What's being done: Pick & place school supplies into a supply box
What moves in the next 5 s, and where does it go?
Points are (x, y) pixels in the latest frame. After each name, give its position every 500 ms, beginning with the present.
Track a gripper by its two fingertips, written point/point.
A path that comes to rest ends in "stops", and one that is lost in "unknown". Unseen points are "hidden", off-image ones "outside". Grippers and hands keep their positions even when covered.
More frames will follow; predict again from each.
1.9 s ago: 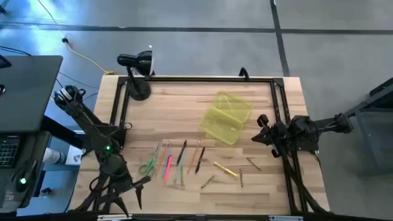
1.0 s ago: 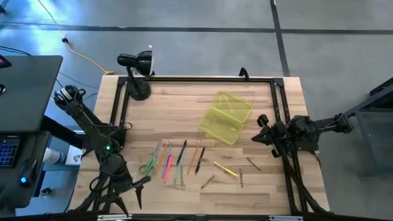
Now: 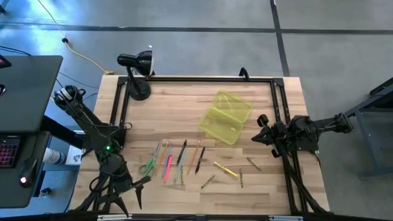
robot's left gripper: (141, 211)/(126, 218) (161, 187)/(151, 200) (181, 150)/(176, 164) (184, 142)/(181, 156) (184, 142)/(180, 155) (185, 140)/(183, 152) (184, 142)/(183, 153) (184, 143)/(183, 154) (184, 143)/(183, 154) (184, 140)/(184, 150) (184, 140)/(184, 150)
robot's right gripper: (252, 140)/(252, 140) (252, 140)/(252, 140) (252, 140)/(252, 140) (252, 140)/(252, 140) (252, 139)/(252, 139) (257, 123)/(257, 123) (250, 125)/(250, 125) (243, 144)/(243, 144) (264, 167)/(264, 167) (253, 156)/(253, 156) (251, 159)/(251, 159)

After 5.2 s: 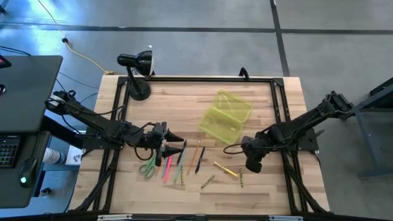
robot's right gripper: (251, 159)/(251, 159) (258, 153)/(258, 153) (253, 156)/(255, 154) (252, 164)/(255, 159) (251, 166)/(254, 160) (255, 167)/(257, 160) (248, 168)/(249, 161) (253, 163)/(255, 158) (258, 162)/(261, 157) (252, 164)/(257, 161) (247, 164)/(253, 163)

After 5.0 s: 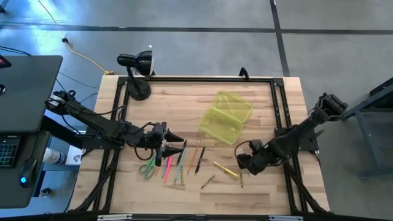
green crayon: (250, 166) hidden hidden hidden hidden hidden hidden hidden hidden (226, 120) (226, 120)
robot's left gripper: (184, 140)/(183, 150) (184, 140)/(183, 150) (184, 140)/(183, 150) (184, 140)/(183, 150) (184, 140)/(183, 150) (184, 140)/(183, 150) (184, 140)/(183, 151) (184, 140)/(183, 151) (183, 148)/(181, 158) (183, 147)/(181, 157) (183, 134)/(184, 144)
robot's right gripper: (247, 164)/(253, 163) (247, 163)/(252, 163) (248, 164)/(254, 164) (248, 164)/(253, 162) (253, 161)/(254, 160) (250, 159)/(250, 159) (236, 128)/(236, 128) (221, 126)/(221, 126) (218, 131)/(219, 130) (217, 128)/(219, 125) (222, 123)/(223, 120)

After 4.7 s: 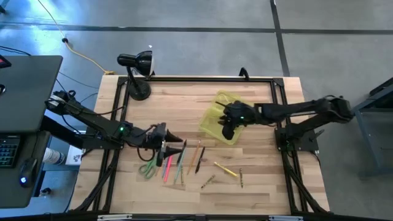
green-handled scissors: (150, 163) (150, 163) (150, 163) (150, 163) (151, 163) (151, 162) (153, 162) (155, 159) (166, 152) (189, 149) (194, 149)
robot's left gripper: (183, 140)/(183, 150) (183, 140)/(183, 150) (182, 150)/(180, 160) (152, 162)/(158, 168) (147, 173)/(152, 181) (149, 171)/(154, 180) (150, 169)/(153, 176) (154, 168)/(154, 169) (174, 155)/(174, 155) (186, 137)/(186, 137) (193, 140)/(194, 143)
robot's right gripper: (218, 122)/(220, 119) (224, 132)/(225, 128) (223, 139)/(224, 135) (221, 140)/(222, 136) (221, 140)/(223, 136) (221, 140)/(223, 136) (221, 140)/(223, 136) (221, 141)/(223, 137) (221, 141)/(223, 137) (239, 141)/(240, 139) (237, 145)/(238, 142)

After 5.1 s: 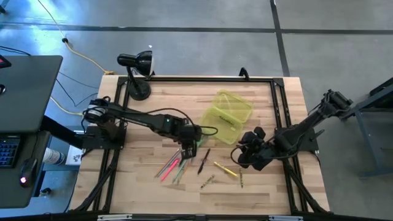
green-handled scissors: (194, 149) (196, 145) (196, 145) (195, 145) (191, 143) (192, 149) (210, 132) (224, 119) (224, 123) (218, 127) (214, 129)
yellow plastic supply box: (226, 117) (226, 117) (226, 117) (226, 117) (226, 117) (226, 117) (226, 117) (226, 117) (225, 117) (222, 119) (218, 120)
orange pencil: (168, 163) (168, 163) (168, 163) (168, 163) (159, 156) (151, 151) (148, 149) stops
blue mechanical pencil: (170, 163) (170, 163) (170, 163) (170, 163) (161, 158) (155, 153) (151, 150) (148, 148) stops
robot's left gripper: (193, 140)/(193, 144) (193, 134)/(197, 138) (193, 134)/(196, 137) (193, 132)/(196, 135) (194, 134)/(194, 134) (199, 137)/(199, 137) (223, 118)/(223, 118) (232, 106)/(232, 106) (233, 113)/(233, 113) (224, 118)/(224, 118) (220, 122)/(220, 125)
robot's right gripper: (237, 145)/(238, 143) (236, 146)/(237, 143) (236, 146)/(237, 144) (236, 146)/(237, 144) (236, 146)/(237, 144) (236, 146)/(237, 144) (239, 155)/(241, 152) (244, 163)/(245, 161) stops

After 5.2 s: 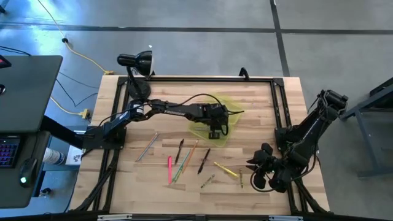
robot's left gripper: (221, 122)/(221, 125) (225, 119)/(225, 123) (191, 121)/(192, 126) (163, 133)/(165, 138) (148, 142)/(151, 145) (143, 128)/(146, 132) (151, 139)/(153, 142) (150, 139)/(152, 141) (152, 141)/(155, 144) (152, 143)/(154, 145) (157, 144)/(159, 146)

